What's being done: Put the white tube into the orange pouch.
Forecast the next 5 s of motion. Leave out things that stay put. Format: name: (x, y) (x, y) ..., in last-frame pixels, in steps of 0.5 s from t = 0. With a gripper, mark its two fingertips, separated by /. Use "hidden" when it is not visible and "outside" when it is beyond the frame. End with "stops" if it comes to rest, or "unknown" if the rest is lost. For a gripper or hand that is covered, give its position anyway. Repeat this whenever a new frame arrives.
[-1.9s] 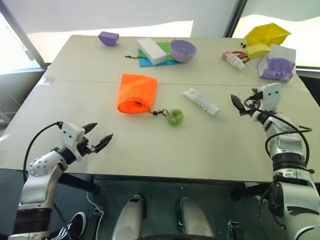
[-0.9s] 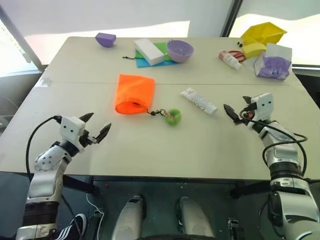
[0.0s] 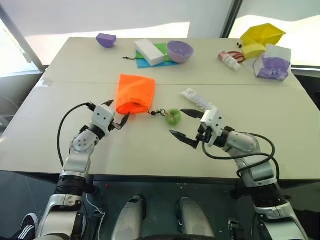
orange drawstring pouch: (134, 94) (134, 94) (134, 94) (132, 98) (130, 102) stops
white tube: (198, 101) (198, 101) (198, 101) (198, 101) (198, 101) (198, 101) (180, 98) (166, 106) (155, 116) (147, 123) (139, 115)
left gripper: (114, 100)/(130, 112) (114, 93)/(130, 104) (119, 100)/(121, 101) (119, 106)/(121, 108) (119, 113)/(121, 115) (119, 113)/(121, 115) (120, 113)/(122, 115) stops
right gripper: (169, 130)/(181, 110) (166, 130)/(177, 110) (166, 130)/(178, 109) (180, 119)/(194, 103) (195, 109)/(210, 97) (201, 112)/(213, 104) (187, 112)/(198, 104) (173, 119)/(184, 111) (161, 128)/(172, 121) (152, 134)/(163, 126) (144, 124)/(152, 115)

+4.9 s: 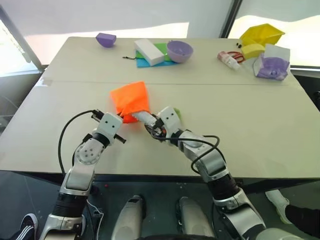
orange drawstring pouch: (130, 101) (129, 102) (120, 102) (120, 102) (119, 103) (117, 103) (117, 103) (117, 105) (116, 107) stops
white tube: (141, 116) (134, 112) (122, 106) (120, 107) hidden hidden (118, 109) (116, 111) (115, 112) stops
green plush keychain: (173, 116) (172, 116) (168, 116) (167, 116) (166, 116) (163, 116) (160, 116) (159, 116) (159, 116) (160, 115) (166, 115)
left gripper: (121, 113)/(123, 116) (122, 114)/(125, 116) (123, 113)/(125, 116) (124, 116)/(126, 118) (125, 116)/(126, 118) (124, 115)/(125, 117) (124, 117)/(126, 118) (116, 124)/(118, 126) (109, 127)/(111, 130) stops
right gripper: (145, 125)/(153, 115) (143, 124)/(149, 115) (129, 124)/(134, 113) (129, 122)/(135, 113) (126, 120)/(130, 110) (124, 121)/(128, 111) (121, 132)/(129, 118) (134, 131)/(145, 114) (148, 120)/(159, 108) (154, 116)/(161, 110) (161, 117)/(167, 114)

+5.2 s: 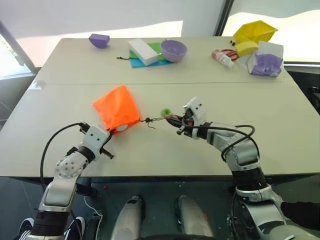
green plush keychain: (170, 116) (172, 119) (170, 122) (169, 120) (167, 119) (167, 119) (166, 119) (166, 119) (191, 111) (198, 111) (185, 119)
left gripper: (109, 129)/(114, 130) (115, 122)/(125, 130) (120, 101)/(128, 112) (147, 110)/(150, 121) (154, 121)/(155, 131) (155, 121)/(154, 133) (154, 122)/(154, 130) (154, 125)/(154, 128) (144, 124)/(143, 127) (141, 120)/(141, 125) (133, 104)/(137, 114)
right gripper: (166, 119)/(170, 115) (168, 121)/(172, 118) (166, 125)/(170, 122) (166, 122)/(170, 119) (165, 121)/(170, 119) (164, 121)/(169, 119) (163, 121)/(168, 118) (163, 121)/(168, 118) (188, 114)/(192, 111) (194, 115)/(200, 109) (179, 128)/(190, 113)

